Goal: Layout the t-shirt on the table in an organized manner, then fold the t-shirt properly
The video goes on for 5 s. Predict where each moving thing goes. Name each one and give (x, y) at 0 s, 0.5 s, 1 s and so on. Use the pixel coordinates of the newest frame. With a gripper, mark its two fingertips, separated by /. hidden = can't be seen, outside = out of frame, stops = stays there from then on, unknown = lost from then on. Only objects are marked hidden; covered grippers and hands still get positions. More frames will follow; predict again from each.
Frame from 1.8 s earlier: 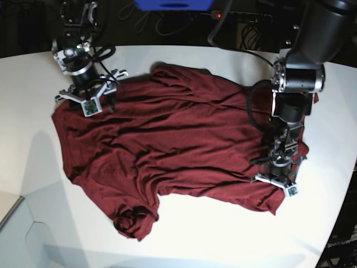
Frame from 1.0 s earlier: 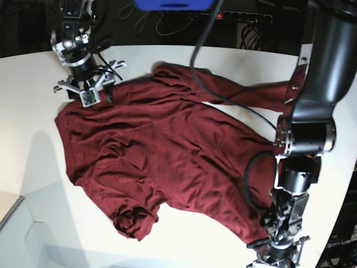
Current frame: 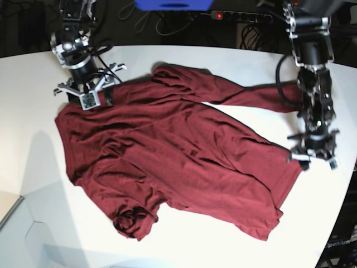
dark red t-shirt: (172, 149) (172, 149) (172, 149) (172, 149) (179, 147) (188, 145) (191, 142) (193, 139) stops
robot's left gripper: (315, 163)/(302, 170) (307, 162)/(295, 170) (292, 167)/(283, 171) (287, 170)/(285, 171) (321, 147)/(321, 147) (323, 116)/(323, 116) (324, 116)/(324, 116) (323, 96)/(323, 96) (323, 91)/(322, 92) (347, 91)/(345, 95) (310, 117)/(306, 120)
robot's right gripper: (111, 105)/(95, 111) (111, 104)/(95, 109) (110, 105)/(93, 110) (110, 106)/(94, 112) (110, 106)/(94, 111) (110, 107)/(92, 113) (100, 113)/(82, 118) (84, 124)/(66, 128) (81, 127)/(63, 131) stops

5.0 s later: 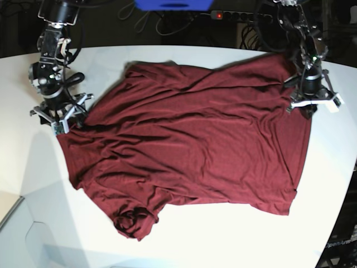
robot's left gripper: (310, 117)/(306, 120) (312, 110)/(304, 118) (312, 108)/(303, 115) (302, 112)/(294, 116) (299, 111)/(298, 112) (308, 109)/(307, 109) (323, 88)/(323, 88) (322, 90)/(317, 93) (320, 108)/(310, 116) (305, 110)/(297, 116) (311, 104)/(311, 104)

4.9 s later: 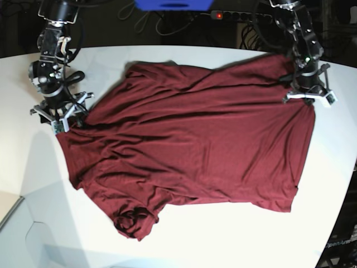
dark red t-shirt: (192, 137) (195, 134) (198, 130) (199, 130) (198, 128) (197, 125) (197, 125) (198, 124) stops
robot's left gripper: (308, 107)/(308, 107) (326, 102)/(326, 102) (340, 91)/(334, 97) (317, 157)/(310, 164) (317, 131)/(311, 137) (329, 126)/(322, 132) (327, 145)/(320, 151) (326, 118)/(319, 123) (337, 145)/(329, 151) (335, 164)/(322, 177) (321, 173)/(306, 184)
robot's right gripper: (81, 125)/(63, 129) (85, 125)/(67, 130) (77, 129)/(58, 135) (106, 155)/(88, 161) (104, 135)/(86, 142) (102, 112)/(84, 120) (109, 145)/(90, 153) (120, 148)/(103, 155) (121, 133)/(104, 142) stops

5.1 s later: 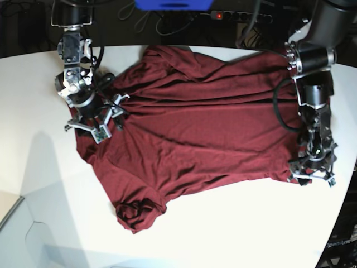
dark red t-shirt: (200, 122) (200, 122) (200, 122) (201, 125) (203, 129) stops
robot's left gripper: (319, 175)/(304, 185) (306, 177)/(290, 185) (300, 177)/(293, 180) (299, 187)/(298, 187) (304, 220)/(304, 220) (317, 216)/(303, 223) (326, 169)/(312, 176) (315, 168)/(301, 175) (312, 169)/(298, 176) stops

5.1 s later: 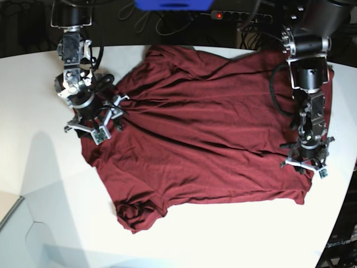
dark red t-shirt: (204, 131) (204, 131) (204, 131) (209, 129) (211, 128) (211, 127) (211, 127) (215, 121) (215, 119) (217, 116) (217, 114)
robot's left gripper: (310, 168)/(300, 173) (308, 162)/(298, 167) (304, 166)/(303, 166) (320, 160)/(320, 160) (325, 150)/(324, 150) (330, 143)/(325, 147) (334, 164)/(329, 168) (289, 170)/(283, 173) (300, 154)/(295, 157) (312, 160)/(306, 163) (300, 158)/(294, 160)
robot's right gripper: (120, 133)/(102, 141) (120, 133)/(102, 141) (120, 133)/(102, 141) (120, 133)/(102, 141) (120, 133)/(102, 141) (117, 156)/(99, 164) (117, 165)/(100, 172) (125, 124)/(108, 136) (123, 159)/(105, 170) (131, 135)/(115, 145) (131, 140)/(113, 152)

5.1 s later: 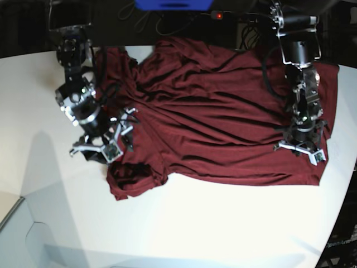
dark red t-shirt: (216, 114) (216, 114) (213, 115) (210, 117) (215, 115) (219, 114) (219, 114) (219, 115) stops
robot's left gripper: (301, 155)/(295, 158) (304, 160)/(298, 163) (304, 155)/(298, 158) (306, 150)/(299, 153) (323, 145)/(317, 149) (291, 187)/(274, 196) (246, 196)/(228, 202) (233, 186)/(215, 188) (223, 191)/(220, 191) (256, 205)/(255, 205) (314, 227)/(313, 228)
robot's right gripper: (130, 151)/(112, 162) (115, 176)/(100, 185) (110, 198)/(109, 199) (168, 254)/(167, 255) (225, 160)/(219, 176) (175, 157)/(161, 175) (151, 122)/(135, 137) (151, 116)/(135, 130) (148, 111)/(133, 125) stops

